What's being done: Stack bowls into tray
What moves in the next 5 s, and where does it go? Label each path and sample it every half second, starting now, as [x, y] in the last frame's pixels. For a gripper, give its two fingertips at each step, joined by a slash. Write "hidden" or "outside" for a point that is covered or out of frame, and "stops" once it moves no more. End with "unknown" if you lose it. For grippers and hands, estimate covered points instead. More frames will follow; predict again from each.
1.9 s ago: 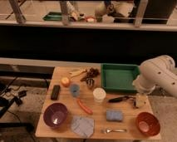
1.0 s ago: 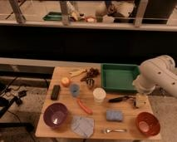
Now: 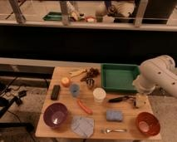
robot's right gripper: [138, 104]/[133, 84] [139, 104]/[134, 83] [141, 105]/[137, 84] [146, 106]/[143, 85] [151, 109]/[149, 88] [151, 109]/[149, 89] [151, 110]/[149, 90] [152, 115]/[150, 94] [150, 118]/[149, 97] [151, 119]/[151, 99] [152, 121]/[150, 101]

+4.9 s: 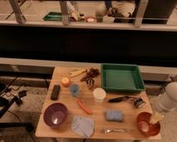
red bowl: [149, 124] [149, 124] [149, 125] [150, 125] [150, 125] [151, 122] [144, 123] [134, 123] [125, 119] [119, 116] [117, 117]
robot's right gripper: [152, 120]/[150, 101] [151, 123]/[148, 103] [149, 122]/[147, 104] [148, 116]/[147, 109] [149, 113]/[149, 110] [153, 108]/[152, 105] [144, 109]/[144, 106] [130, 111]/[129, 107] [121, 104]/[120, 100] [114, 102]/[113, 99] [113, 103]/[111, 100]

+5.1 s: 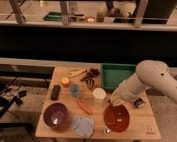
red bowl: [117, 118] [117, 118] [110, 114] [95, 111] [81, 109] [69, 107] [69, 107] [61, 105] [50, 104] [52, 107] [53, 107]
robot's right gripper: [113, 103]/[111, 100] [113, 103]/[111, 100] [106, 100]/[105, 97] [84, 94]/[83, 91] [69, 94]/[67, 91] [63, 96]/[61, 93] [63, 96]/[61, 93] [55, 95]/[52, 92] [41, 95]/[39, 92] [43, 99]/[40, 97] [40, 102]/[37, 100]

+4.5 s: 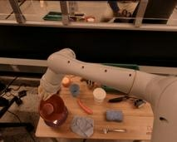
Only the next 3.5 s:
red bowl: [52, 107] [53, 107] [55, 107] [56, 107] [56, 107] [56, 107] [55, 110] [55, 110]
robot's right gripper: [43, 99]/[40, 97] [40, 102]/[37, 100] [43, 101]/[40, 99] [46, 100]/[43, 99] [46, 101]/[43, 99] [46, 101]/[43, 99] [45, 104]/[42, 103] [47, 105]/[41, 103]

